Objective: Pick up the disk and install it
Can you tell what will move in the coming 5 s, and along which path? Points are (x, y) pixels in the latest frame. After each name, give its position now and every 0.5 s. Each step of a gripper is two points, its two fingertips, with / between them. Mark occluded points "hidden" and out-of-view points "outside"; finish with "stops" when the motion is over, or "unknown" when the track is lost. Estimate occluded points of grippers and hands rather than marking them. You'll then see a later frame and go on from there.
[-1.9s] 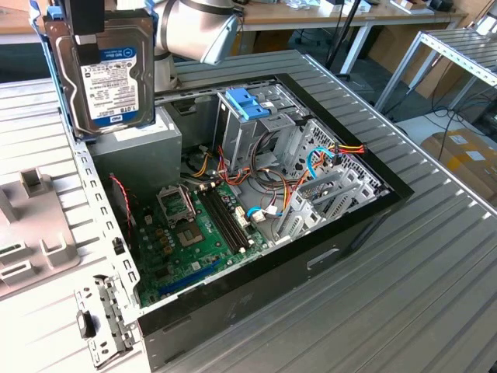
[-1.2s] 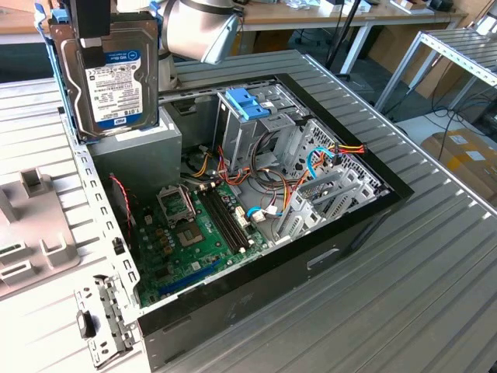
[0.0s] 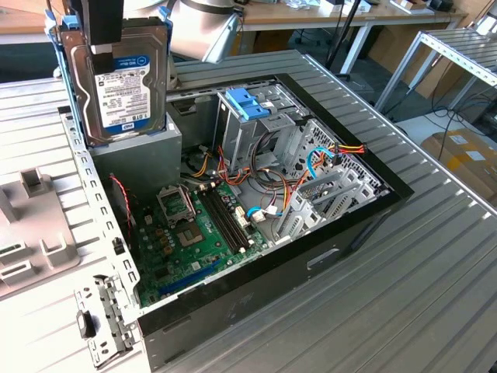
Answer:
hard disk in blue caddy: (114, 82) (118, 84) (121, 86) (126, 88) (129, 90) (132, 91) (135, 93) (138, 94) (141, 96) (144, 98) (145, 99)
gripper: (100, 64)/(109, 79) (103, 67)/(113, 81) (107, 69)/(116, 83) (111, 71)/(120, 86) (115, 73)/(125, 88) (118, 74)/(128, 89) (121, 75)/(131, 90) (124, 77)/(134, 92) (126, 78)/(137, 94) (129, 80)/(139, 96) (130, 82)/(141, 97)

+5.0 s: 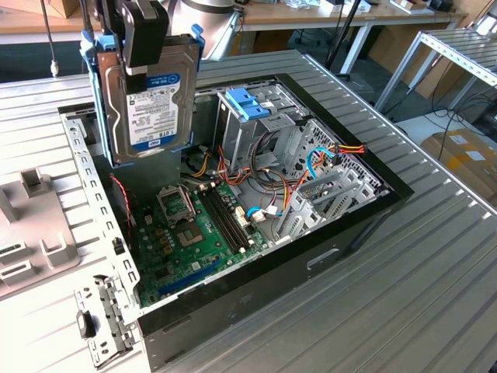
hard disk in blue caddy: (145, 99) (148, 102) (152, 105) (156, 107) (160, 109) (163, 111) (167, 112) (170, 114) (174, 115) (177, 116) (181, 117)
gripper: (130, 82)/(141, 97) (133, 83)/(143, 99) (137, 87)/(148, 103) (142, 89)/(153, 105) (146, 91)/(157, 107) (149, 93)/(160, 109) (153, 94)/(165, 110) (156, 94)/(168, 110) (159, 95)/(171, 111) (162, 96)/(173, 112) (165, 96)/(176, 112)

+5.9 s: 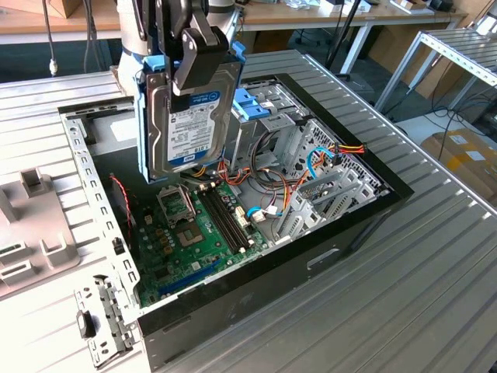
hard disk in blue caddy: (187, 118) (200, 121) (205, 122) (208, 122) (212, 123) (217, 123) (220, 124) (223, 126) (227, 129) (232, 133) (237, 137)
gripper: (171, 98)/(183, 114) (187, 101)/(199, 117) (190, 102)/(202, 117) (194, 102)/(206, 118) (197, 102)/(210, 118) (200, 102)/(213, 118) (205, 103)/(218, 118) (208, 104)/(221, 119) (213, 107)/(226, 123) (218, 112)/(231, 128) (224, 117)/(238, 134)

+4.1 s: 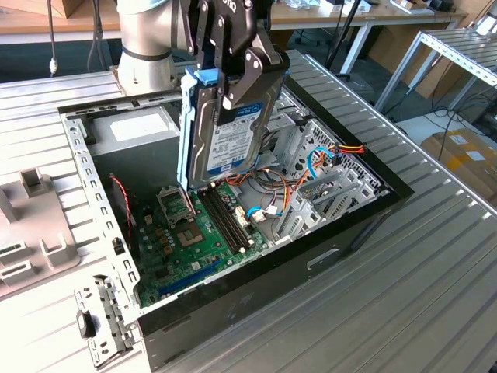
hard disk in blue caddy: (228, 130) (233, 134) (237, 138) (242, 142) (247, 145) (250, 147) (255, 149) (261, 150) (266, 151) (270, 152) (275, 154)
gripper: (214, 108)/(227, 124) (220, 113)/(233, 130) (225, 118)/(239, 134) (229, 121)/(243, 138) (234, 124)/(248, 141) (238, 126)/(253, 143) (244, 127)/(258, 144) (249, 128)/(263, 145) (254, 129)/(269, 146) (258, 130)/(273, 147) (262, 131)/(277, 148)

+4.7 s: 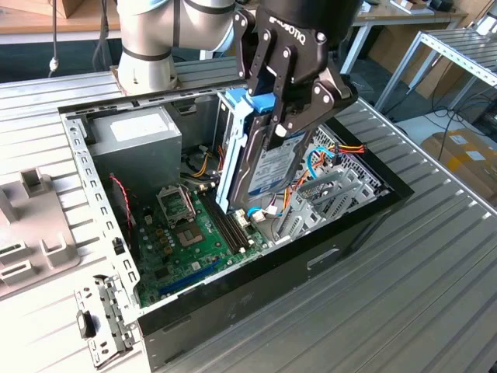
hard disk in blue caddy: (272, 152) (277, 154) (283, 156) (288, 159) (294, 159) (301, 160) (307, 161) (313, 162) (319, 161) (326, 161) (332, 160)
gripper: (259, 130)/(274, 147) (265, 131)/(280, 148) (269, 134)/(284, 151) (278, 137)/(293, 154) (281, 136)/(297, 155) (288, 138)/(303, 156) (295, 140)/(311, 158) (305, 140)/(321, 158) (314, 140)/(330, 158) (319, 140)/(335, 157) (327, 139)/(344, 156)

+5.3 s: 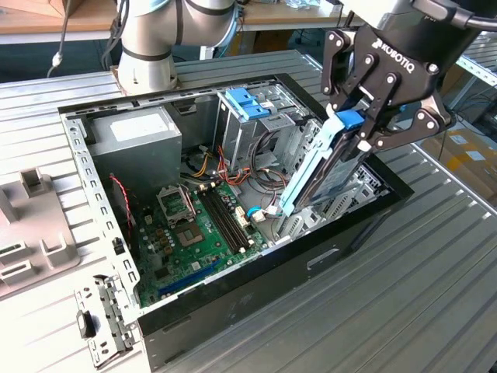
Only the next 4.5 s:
hard disk in blue caddy: (336, 160) (341, 159) (346, 158) (351, 157) (355, 155) (360, 154) (367, 152) (373, 150) (377, 148) (381, 146)
gripper: (331, 138)/(347, 155) (339, 136)/(355, 154) (346, 135)/(362, 152) (351, 134)/(367, 150) (356, 133)/(372, 149) (361, 131)/(377, 147) (368, 129)/(384, 145) (374, 127)/(390, 143) (379, 125)/(395, 141) (384, 123)/(400, 139)

